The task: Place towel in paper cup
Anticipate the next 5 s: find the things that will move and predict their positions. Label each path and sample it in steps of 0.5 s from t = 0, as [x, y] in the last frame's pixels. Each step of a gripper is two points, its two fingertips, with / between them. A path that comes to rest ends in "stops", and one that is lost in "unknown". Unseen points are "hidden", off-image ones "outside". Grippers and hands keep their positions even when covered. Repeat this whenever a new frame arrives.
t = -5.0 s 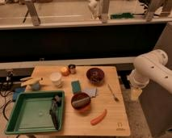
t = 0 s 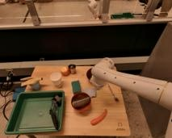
robot's right gripper: [97, 98]/[90, 82] [97, 98]/[89, 83] [97, 99]/[90, 84] [97, 100]/[90, 85] [97, 100]/[90, 85] [98, 100]/[90, 86] [98, 100]/[90, 86] [97, 100]/[89, 87] [96, 100]/[87, 87] [93, 97]/[88, 91] [92, 95]/[91, 94]

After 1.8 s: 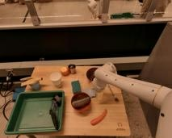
small gray-blue towel: [90, 92] [90, 92] [90, 92] [90, 93] [90, 93] [90, 93] [91, 94] [89, 93] [85, 91] [81, 90] [77, 88]
robot's right gripper: [97, 100]/[90, 85] [97, 100]/[90, 86] [98, 100]/[90, 86] [97, 100]/[89, 86] [96, 100]/[87, 87] [95, 99]/[88, 89] [93, 95]/[92, 93] [91, 92]/[90, 91] [88, 89]/[87, 88] [83, 86]/[82, 85] [79, 82]/[78, 81]

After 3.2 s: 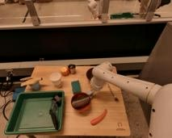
small gray-blue towel: [91, 94] [87, 92] [83, 91] [80, 89] [76, 88] [72, 86] [68, 85] [65, 83] [61, 81] [57, 80] [53, 78]
robot's right gripper: [92, 95]/[91, 94] [90, 91]/[90, 90] [86, 88]/[86, 87] [81, 84]/[80, 83] [75, 81]/[74, 80] [70, 79]/[69, 78] [64, 78]/[63, 77] [59, 77]/[58, 76] [57, 77]/[56, 76] [56, 77]/[55, 76] [55, 77]/[54, 76]

